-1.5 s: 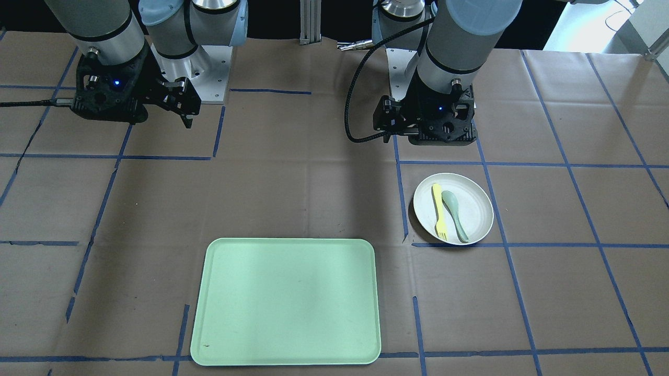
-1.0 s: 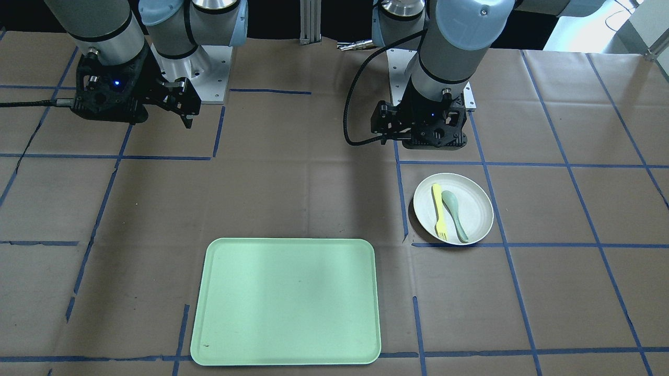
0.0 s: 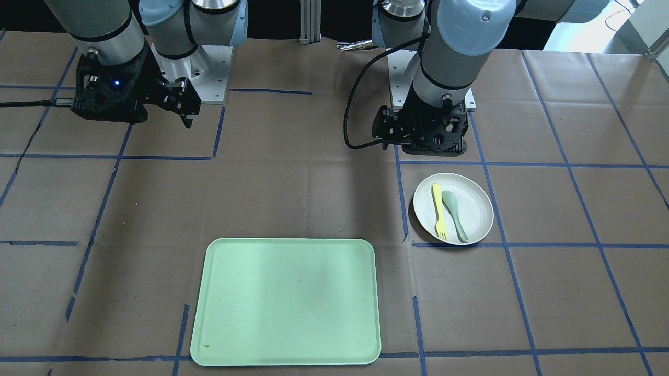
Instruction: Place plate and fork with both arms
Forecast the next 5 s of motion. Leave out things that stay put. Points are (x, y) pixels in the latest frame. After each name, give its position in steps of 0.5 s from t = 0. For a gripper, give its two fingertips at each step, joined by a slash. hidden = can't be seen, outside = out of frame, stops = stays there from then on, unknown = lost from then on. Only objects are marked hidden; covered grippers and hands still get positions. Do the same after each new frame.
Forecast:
robot's left gripper: (431, 150)/(386, 146) (432, 149)/(387, 145) (447, 153)/(403, 149) (475, 177)/(435, 172) (485, 194)/(449, 188) (484, 199)/(449, 193) (490, 202)/(456, 195) (494, 208)/(463, 201) (494, 211)/(467, 204) (487, 213)/(474, 210) (481, 215)/(479, 214)

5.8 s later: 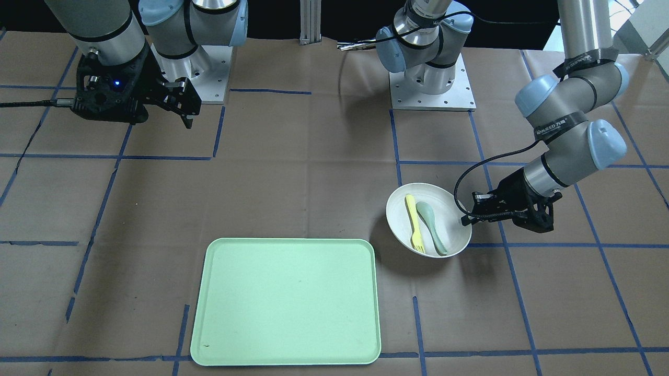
white round plate: (429, 220) (377, 236) (340, 259) (312, 287) (296, 304) stops
yellow plastic fork: (415, 223) (363, 239) (327, 263) (300, 291) (284, 307) stops
grey-green spoon: (431, 227) (382, 242) (347, 265) (321, 292) (305, 308) stops
robot's left gripper: (463, 223)/(462, 222) (421, 230)/(420, 230) (371, 264)/(369, 264) (344, 294)/(342, 294) (341, 302)/(336, 301) (352, 293)/(332, 291) (399, 243)/(356, 239) (433, 173)/(385, 169) (447, 135)/(396, 131) stops
robot's right gripper: (188, 124)/(137, 120) (188, 124)/(137, 120) (188, 124)/(137, 120) (188, 124)/(137, 120) (188, 124)/(137, 120) (188, 124)/(137, 120) (188, 124)/(137, 120) (188, 125)/(137, 121) (187, 128)/(135, 125) (185, 143)/(132, 139) (227, 201)/(172, 199)

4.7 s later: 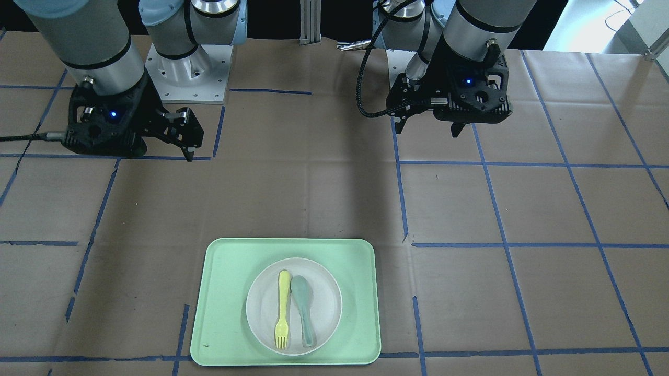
robot's right gripper: (191, 160)/(136, 156) (256, 229)/(202, 228) (284, 277)/(240, 276) (280, 294)/(255, 293) (285, 302)/(262, 302) (290, 301)/(269, 301) (291, 300)/(271, 300) (288, 302)/(271, 302) (284, 303)/(276, 303) (289, 300)/(280, 300) (276, 290)/(267, 290)

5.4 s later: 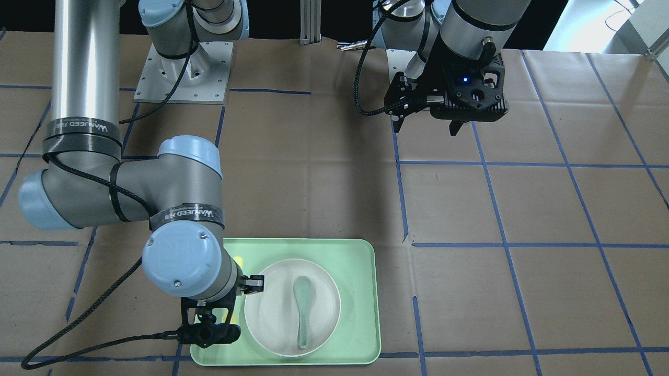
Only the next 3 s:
yellow plastic fork: (233, 297) (223, 302) (216, 307) stops
robot's right gripper: (237, 290)/(229, 290) (218, 297)/(209, 297) (222, 300)/(209, 300) (222, 287)/(180, 288) (190, 224)/(136, 227) (181, 153)/(127, 155) (189, 128)/(138, 127)

